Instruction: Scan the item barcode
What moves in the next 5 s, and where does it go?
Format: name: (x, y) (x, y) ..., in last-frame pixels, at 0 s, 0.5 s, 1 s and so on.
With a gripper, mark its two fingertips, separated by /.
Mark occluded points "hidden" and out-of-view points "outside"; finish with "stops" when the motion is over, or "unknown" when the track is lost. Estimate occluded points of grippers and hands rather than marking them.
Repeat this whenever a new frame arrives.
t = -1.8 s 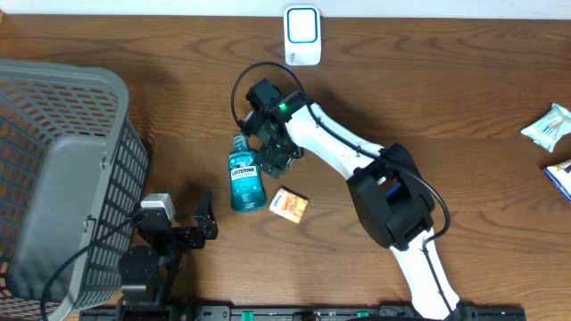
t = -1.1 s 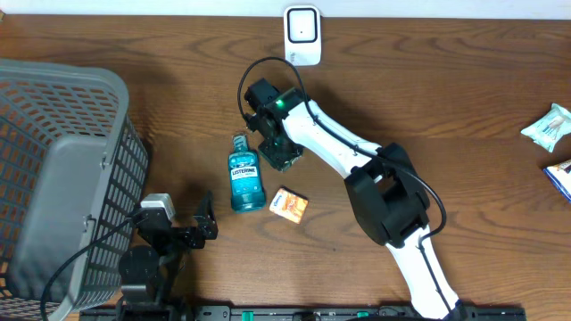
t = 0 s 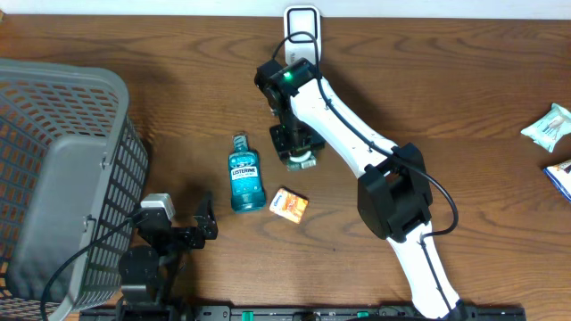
small dark green box with round white label: (301, 155) hidden hidden hidden hidden hidden (531, 109) stops
right gripper: (285, 161)/(316, 152) (279, 95)/(303, 86) (282, 72)/(307, 63) (286, 48)/(311, 40) (316, 26)/(342, 20) (445, 35)/(470, 33) (514, 90)/(539, 94) (459, 54)/(489, 39) (314, 141)/(354, 148) (300, 187)/(335, 200) (304, 199)/(329, 211)

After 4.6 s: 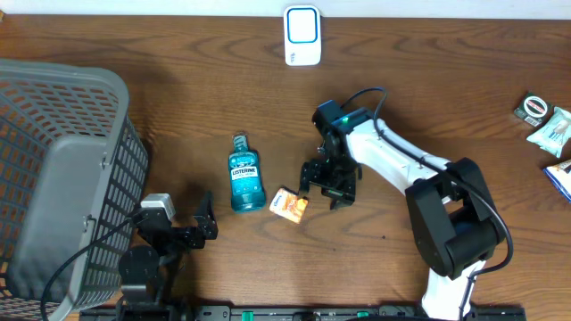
orange tissue pack: (289, 205) (296, 211) (302, 216) (303, 188) (302, 133) (294, 79) (293, 37) hidden hidden (533, 119) (521, 137)
right gripper: (301, 193)/(334, 208) (305, 201)/(328, 211) (309, 210)/(322, 215) (309, 181)/(317, 187) (308, 127)/(314, 136) (300, 75)/(305, 86) (299, 33)/(302, 45) (335, 11)/(340, 19) (390, 8)/(400, 7) (499, 93)/(512, 89) (503, 86)/(529, 101)

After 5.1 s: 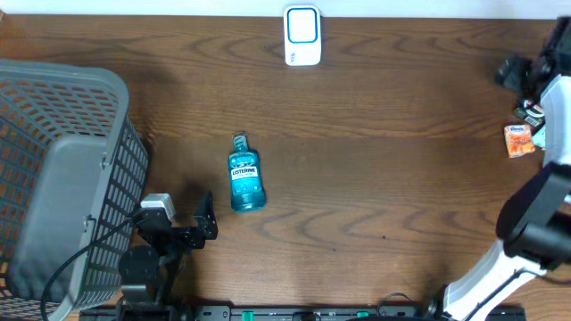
blue Listerine mouthwash bottle: (245, 175) (245, 175) (246, 175) (249, 174) (261, 170) (278, 164) (295, 157) (296, 156) (302, 155) (308, 153) (309, 152)
right gripper: (498, 78)/(526, 98) (335, 55)/(350, 70) (234, 150)/(259, 154) (236, 187)/(269, 173) (252, 198)/(282, 178) (268, 188)/(299, 169) (284, 178)/(317, 159) (285, 175)/(316, 157) (295, 171)/(319, 158) (304, 167)/(323, 157) (302, 160)/(322, 151)

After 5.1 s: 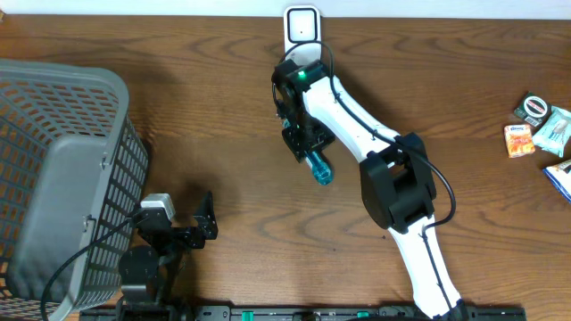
blue Listerine mouthwash bottle: (309, 152) (309, 152) (309, 152) (309, 152) (309, 152) (309, 152) (309, 151) (312, 157) (312, 174) (301, 186) (290, 197)
right gripper: (302, 159)/(321, 149) (291, 133)/(319, 124) (313, 143)/(345, 130) (311, 165)/(342, 149) (305, 177)/(334, 160) (305, 172)/(331, 158) (307, 168)/(327, 157) (314, 176)/(329, 160) (320, 196)/(332, 170) (316, 210)/(325, 179) (311, 223)/(319, 189)

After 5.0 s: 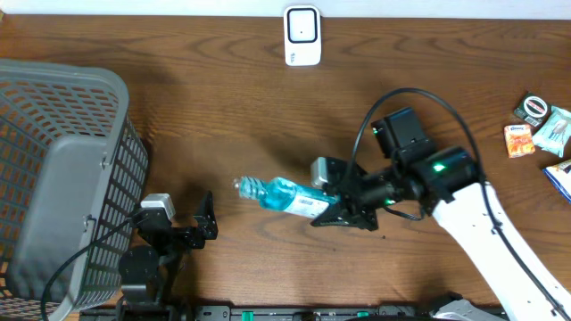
blue Listerine mouthwash bottle: (290, 197) (276, 127) (295, 51) (361, 54) (427, 58) (485, 66) (513, 92) stops
right gripper: (311, 223)/(319, 189) (285, 145)/(294, 126) (296, 74)/(317, 61) (358, 75)/(379, 64) (419, 75)/(440, 67) (472, 80)/(494, 76) (492, 98)/(517, 108) (447, 73)/(473, 88) (471, 72)/(506, 87) (489, 107)/(520, 127) (539, 193)/(553, 210)

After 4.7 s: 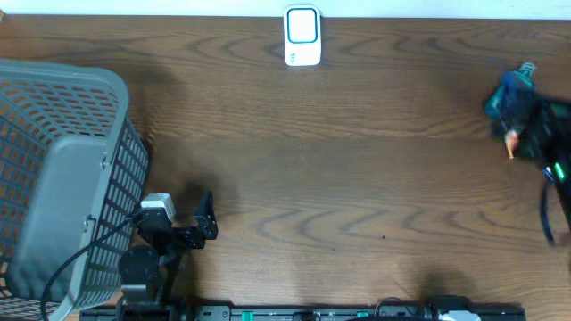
left gripper: (157, 194)/(209, 191) (157, 194)/(209, 191) (157, 194)/(209, 191) (157, 194)/(209, 191) (157, 194)/(209, 191) (157, 194)/(209, 191) (157, 194)/(209, 191) (157, 194)/(209, 191) (158, 185)/(209, 185) (153, 181)/(204, 182) (150, 181)/(202, 182)
right gripper: (496, 120)/(526, 143) (567, 241)/(569, 254) (538, 287)/(569, 299) (497, 200)/(555, 226) (455, 165)/(511, 176) (438, 172)/(492, 182) (433, 177)/(487, 185) stops

